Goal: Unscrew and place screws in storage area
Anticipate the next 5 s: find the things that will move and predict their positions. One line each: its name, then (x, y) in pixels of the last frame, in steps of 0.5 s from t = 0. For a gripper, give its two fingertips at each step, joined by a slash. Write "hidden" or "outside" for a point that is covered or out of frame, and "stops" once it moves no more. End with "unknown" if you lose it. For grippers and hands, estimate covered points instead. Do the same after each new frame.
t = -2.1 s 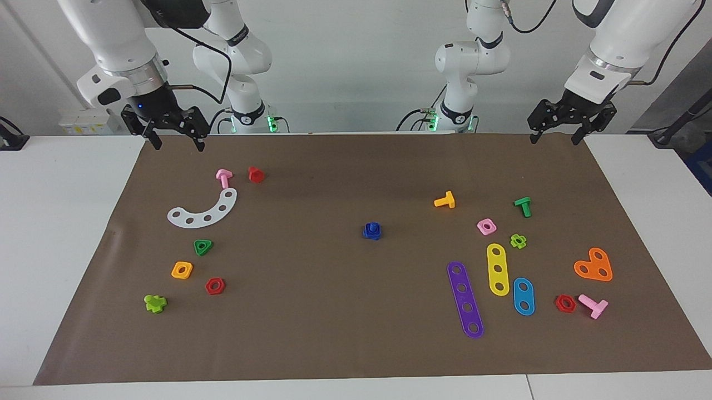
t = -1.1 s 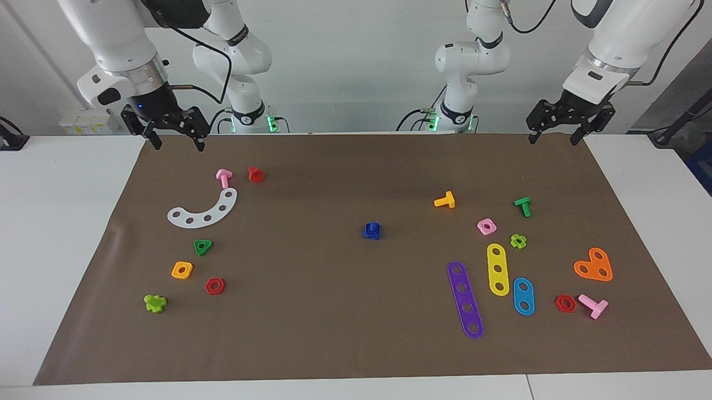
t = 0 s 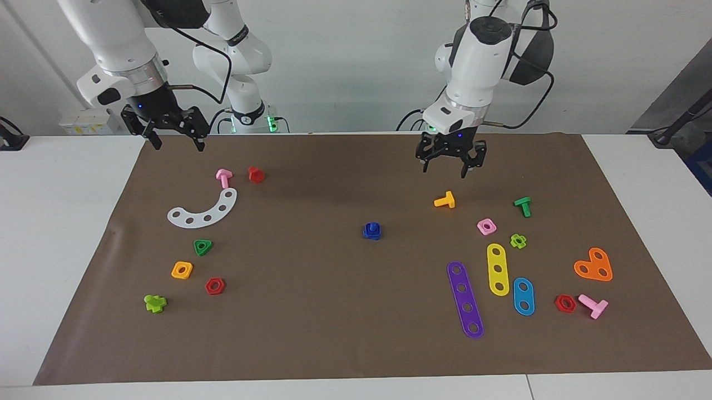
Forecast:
blue square nut: (372, 229) (372, 229) (372, 229) (372, 229) (372, 229) (372, 229) (372, 229) (374, 227) (393, 224) (429, 230) (451, 237)
robot's left gripper: (410, 177)/(443, 182) (381, 191)/(411, 197) (373, 211)/(402, 216) (363, 225)/(389, 228) (362, 227)/(385, 230) (362, 228)/(384, 231) (365, 230)/(380, 232) (367, 227)/(383, 229) (386, 219)/(402, 219) (428, 231)/(444, 231) (444, 236)/(459, 236)

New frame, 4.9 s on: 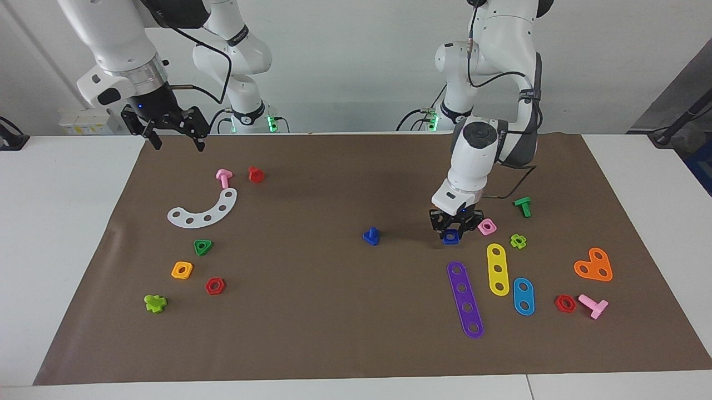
blue screw: (370, 236) (370, 236) (370, 236) (370, 236) (370, 236) (371, 236) (372, 236) (372, 236) (370, 236) (367, 236) (285, 246)
robot's left gripper: (443, 237)/(458, 237) (448, 237)/(463, 237) (445, 235)/(475, 235) (460, 218)/(492, 217) (486, 189)/(522, 189) (526, 151)/(565, 153) (539, 145)/(580, 147) (540, 145)/(581, 147) (541, 145)/(581, 147) (539, 140)/(578, 142) (540, 141)/(579, 141)
robot's right gripper: (160, 146)/(200, 148) (173, 159)/(214, 159) (275, 217)/(311, 216) (338, 228)/(371, 228) (358, 241)/(381, 241) (364, 241)/(379, 241) (366, 239)/(379, 239) (367, 238)/(377, 238) (369, 237)/(375, 237) (352, 240)/(359, 240) (254, 250)/(262, 250)

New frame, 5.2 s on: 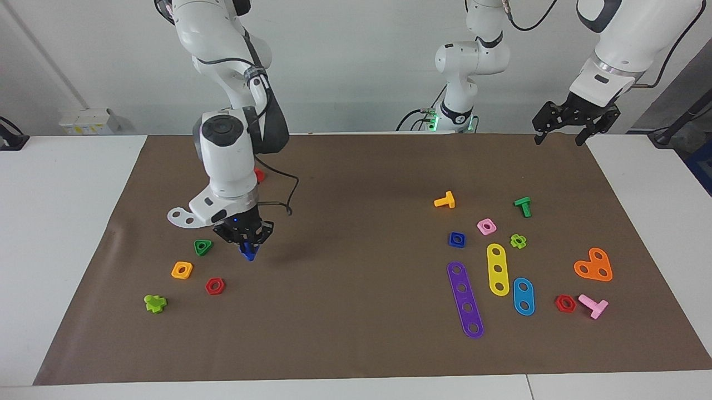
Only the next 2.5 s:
blue screw: (248, 251) (228, 251) stops
robot's right gripper: (236, 252)/(243, 252) (224, 251)/(231, 251) (210, 246)/(237, 246) (168, 199)/(207, 204) (144, 146)/(181, 153) (149, 147)/(187, 153)

